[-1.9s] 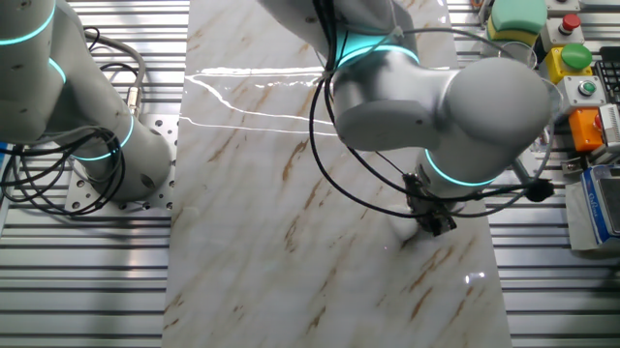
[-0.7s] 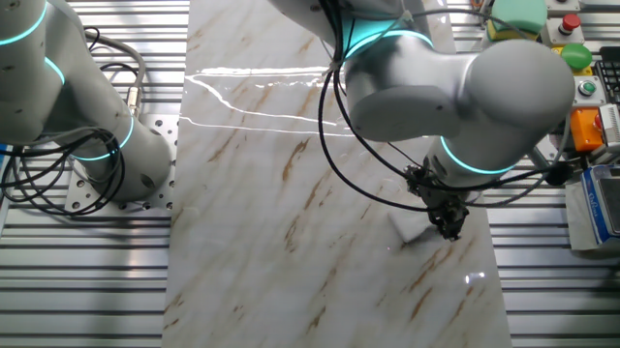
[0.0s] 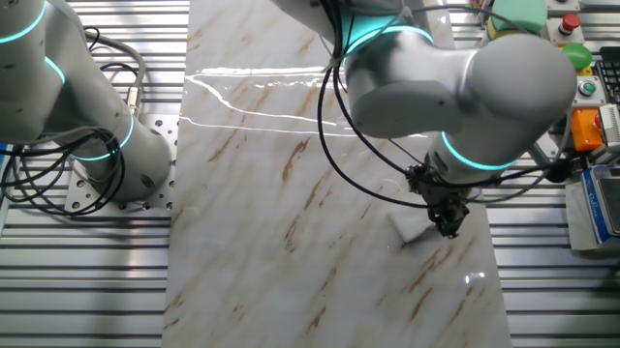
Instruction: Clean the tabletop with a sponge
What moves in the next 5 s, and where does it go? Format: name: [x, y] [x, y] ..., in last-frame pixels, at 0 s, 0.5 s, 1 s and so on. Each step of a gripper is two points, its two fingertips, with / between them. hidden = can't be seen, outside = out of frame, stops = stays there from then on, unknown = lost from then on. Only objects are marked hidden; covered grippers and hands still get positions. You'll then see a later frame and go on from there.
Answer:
gripper: [415, 192]/[437, 228] [417, 197]/[432, 225] [418, 198]/[432, 225] [419, 197]/[433, 225] [418, 201]/[430, 222] [419, 203]/[430, 220] [418, 203]/[430, 220] [418, 204]/[429, 221] [425, 207]/[431, 216] [426, 213]/[426, 213] [423, 209]/[433, 222]

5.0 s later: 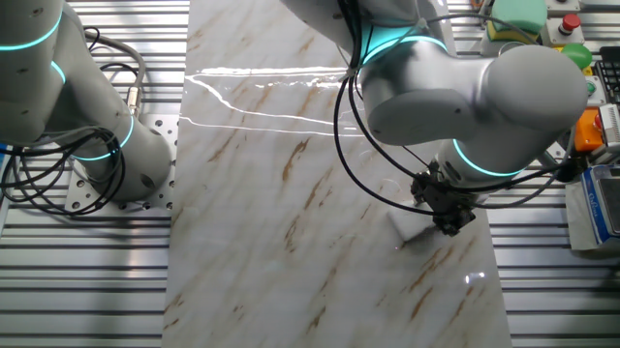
white sponge: [411, 221] [411, 221] [411, 221] [411, 221] [413, 220] [412, 217] [407, 212] [402, 207] [394, 198] [381, 184] [370, 171]
gripper: [423, 209]/[433, 222] [418, 203]/[437, 228] [418, 203]/[437, 228] [419, 203]/[436, 227] [427, 214]/[429, 217] [427, 214]/[427, 215] [425, 211]/[425, 212] [419, 205]/[419, 205] [408, 195]/[409, 196] [396, 182]/[396, 183] [386, 170]/[386, 171]

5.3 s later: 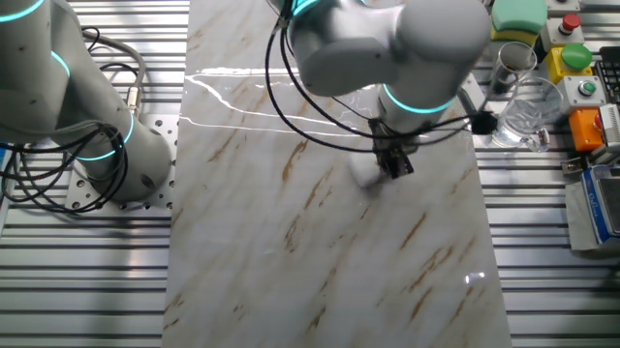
white sponge: [367, 166] [361, 154] [363, 160] [365, 166] [378, 189] [387, 206] [389, 210] [384, 200] [374, 181] [369, 164] [366, 149]
gripper: [382, 164]/[382, 164] [375, 152]/[376, 152] [374, 151]/[374, 151] [380, 163]/[380, 163] [393, 183]/[393, 184] [411, 212]/[411, 213] [408, 214]/[408, 215] [394, 193]/[394, 194] [387, 174]/[387, 175] [383, 155]/[384, 156] [382, 138]/[382, 139]

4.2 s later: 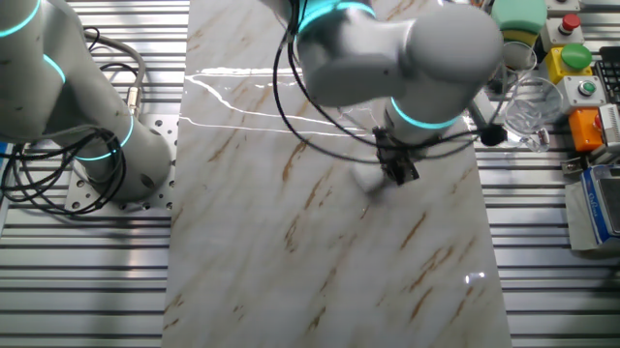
white sponge: [370, 173] [368, 158] [366, 143] [365, 133] [365, 133] [365, 133] [365, 133] [365, 133] [365, 133] [365, 130] [357, 125]
gripper: [386, 166]/[386, 167] [383, 147]/[383, 148] [380, 133]/[380, 134] [380, 131]/[380, 132] [380, 131]/[380, 131] [380, 131]/[380, 132] [380, 130]/[380, 131] [380, 130]/[380, 131] [379, 130]/[380, 131] [378, 129]/[379, 129] [368, 120]/[369, 121]

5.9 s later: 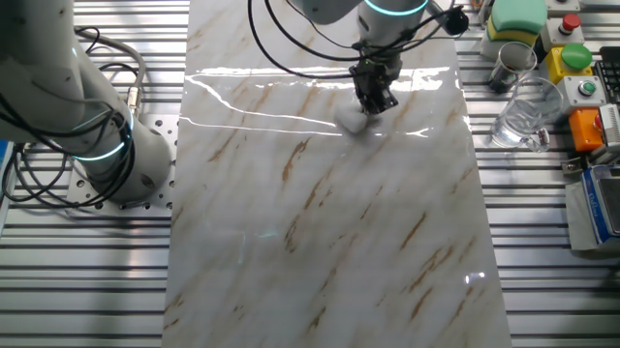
white sponge: [354, 115] [351, 103] [349, 94] [350, 95] [352, 102] [358, 118] [360, 118] [361, 115] [356, 103] [349, 85] [342, 85]
gripper: [366, 111]/[366, 111] [364, 102]/[365, 103] [363, 90]/[363, 91] [361, 88]/[361, 89] [366, 101]/[367, 102] [372, 115]/[373, 115] [375, 123]/[375, 123] [374, 109]/[374, 109] [369, 98]/[369, 98] [361, 83]/[362, 84] [353, 84]/[353, 85]

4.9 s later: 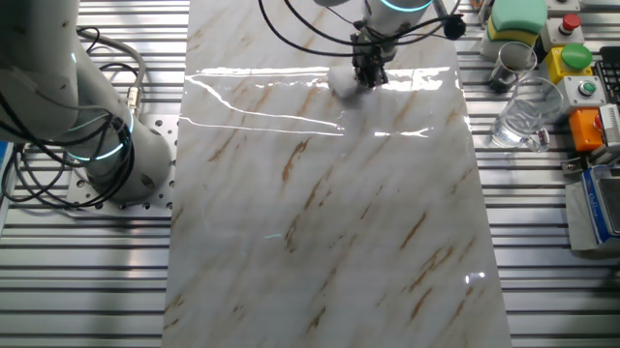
white sponge: [345, 81] [328, 102] [323, 118] [323, 121] [323, 121] [323, 121] [324, 121] [323, 121] [322, 121] [317, 138] [323, 160]
gripper: [355, 82]/[355, 82] [342, 103]/[342, 103] [338, 119]/[338, 120] [337, 121]/[338, 122] [337, 120]/[338, 121] [337, 121]/[338, 122] [338, 121]/[338, 122] [338, 122]/[338, 122] [337, 122]/[337, 123] [333, 138]/[334, 139] [334, 163]/[334, 164]

